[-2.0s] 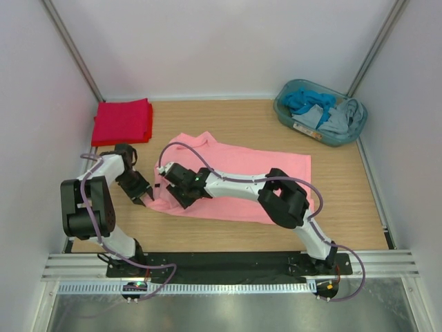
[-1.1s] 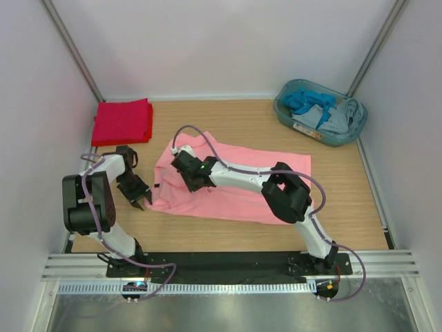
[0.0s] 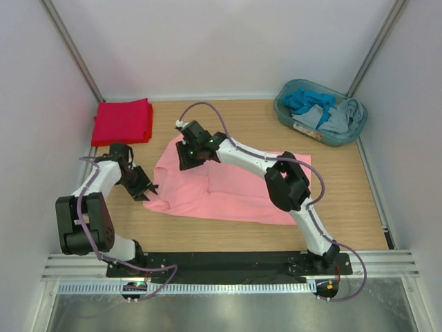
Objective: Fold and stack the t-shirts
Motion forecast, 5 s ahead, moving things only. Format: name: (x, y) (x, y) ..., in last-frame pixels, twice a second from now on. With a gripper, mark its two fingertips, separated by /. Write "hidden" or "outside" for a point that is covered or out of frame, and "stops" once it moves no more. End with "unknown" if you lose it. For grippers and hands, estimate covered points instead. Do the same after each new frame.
robot's left gripper: (149, 199)/(156, 193) (150, 199)/(156, 195) (151, 202)/(156, 199) (152, 204)/(158, 200) (150, 204)/(156, 200) (152, 204)/(152, 203) (145, 204)/(145, 204) (151, 190)/(153, 189) (153, 198)/(158, 196) (157, 198)/(162, 196) (158, 198)/(158, 198)
robot's right gripper: (181, 169)/(187, 167) (181, 175)/(185, 172) (178, 170)/(183, 168) (176, 172)/(181, 170) (176, 171)/(180, 169) (175, 174)/(178, 171) (179, 169)/(179, 169) stops

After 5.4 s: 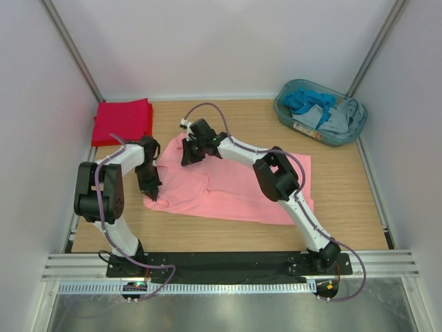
robot's left gripper: (155, 200)/(155, 200) (153, 200)/(153, 200) (149, 203)/(149, 203) (146, 212)/(146, 212) (145, 217)/(147, 217) (153, 196)/(163, 191) (159, 212)/(160, 211) (148, 214)/(155, 212) (159, 165)/(170, 159) (167, 156)/(177, 150) (172, 154)/(181, 147)
robot's right gripper: (183, 164)/(183, 164) (181, 167)/(183, 166) (180, 167)/(182, 166) (181, 166)/(183, 165) (188, 162)/(195, 161) (258, 177)/(272, 180) (291, 207)/(305, 211) (296, 214)/(310, 218) (287, 191)/(303, 196) (287, 157)/(302, 161) (291, 154)/(305, 160)

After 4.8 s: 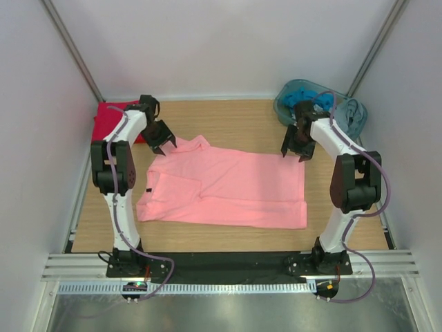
pink t-shirt: (222, 186) (222, 186) (222, 186) (222, 186) (222, 186) (222, 186) (222, 186) (222, 192) (221, 196) stops
robot's left gripper: (167, 154)/(176, 147) (173, 156)/(181, 149) (177, 148)/(178, 147) (177, 146)/(177, 146) (176, 141)/(176, 141) (175, 140)/(175, 140) (166, 139)/(166, 139) (159, 155)/(159, 155) (155, 172)/(155, 172) (154, 181)/(154, 181) (156, 178)/(163, 175)
robot's right gripper: (286, 156)/(300, 161) (291, 153)/(304, 159) (289, 152)/(302, 157) (290, 153)/(303, 158) (295, 154)/(308, 158) (302, 156)/(303, 157) (308, 159)/(308, 159) (311, 172)/(311, 172) (309, 190)/(309, 190) (310, 197)/(311, 197) (302, 181)/(308, 186)

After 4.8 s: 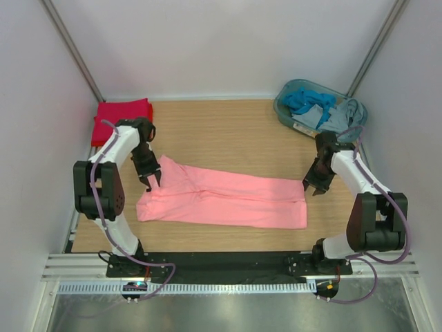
pink t-shirt: (221, 196) (221, 196) (222, 188) (222, 183) stops
robot's left gripper: (152, 188)/(159, 185) (179, 164)/(184, 160) (178, 163)/(183, 159) (175, 148)/(182, 143) (176, 166)/(182, 162) (185, 166)/(191, 164) (189, 173)/(195, 171) (192, 184)/(199, 182) (183, 160)/(185, 160) (186, 171)/(186, 171) (187, 176)/(187, 176)
robot's right gripper: (306, 190)/(313, 194) (295, 182)/(300, 185) (295, 170)/(300, 173) (296, 159)/(302, 162) (294, 186)/(299, 189) (297, 172)/(303, 175) (297, 163)/(303, 167) (295, 163)/(300, 167) (277, 163)/(283, 166) stops

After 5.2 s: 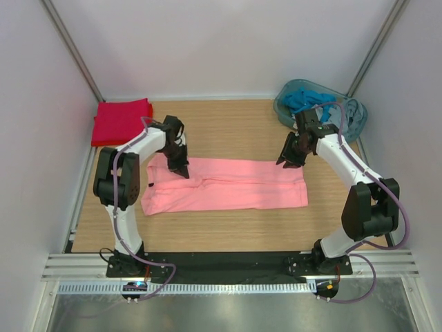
robot's left gripper: (189, 177)/(189, 177) (183, 185)/(184, 185) (149, 184)/(156, 180) (154, 190)/(159, 186) (154, 189)/(158, 186) (152, 190)/(157, 187) (153, 193)/(157, 190) (154, 185)/(155, 185) stops
robot's right gripper: (278, 164)/(283, 166) (254, 165)/(261, 168) (191, 189)/(204, 191) (191, 189)/(201, 192) (193, 192)/(198, 194) (192, 192)/(194, 193) stops

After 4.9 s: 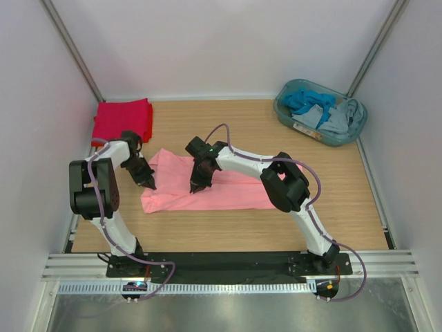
pink t-shirt: (222, 183) (222, 183) (222, 183) (222, 184) (222, 184) (222, 183) (224, 178) (227, 170) (227, 170) (227, 170) (228, 166)
robot's left gripper: (155, 188)/(155, 188) (152, 183)/(153, 183) (151, 188)/(151, 188) (153, 201)/(153, 201) (151, 192)/(155, 189) (163, 164)/(167, 160) (166, 152)/(170, 148) (182, 130)/(186, 125) (174, 143)/(180, 138) (175, 163)/(181, 159) (181, 152)/(187, 148)
robot's right gripper: (192, 192)/(193, 192) (193, 192)/(193, 193) (194, 191)/(194, 191) (198, 194)/(198, 194) (200, 194)/(204, 195) (236, 167)/(240, 169) (268, 165)/(272, 167) (283, 165)/(287, 167) (288, 201)/(292, 203) (294, 212)/(297, 214) (292, 213)/(298, 216)

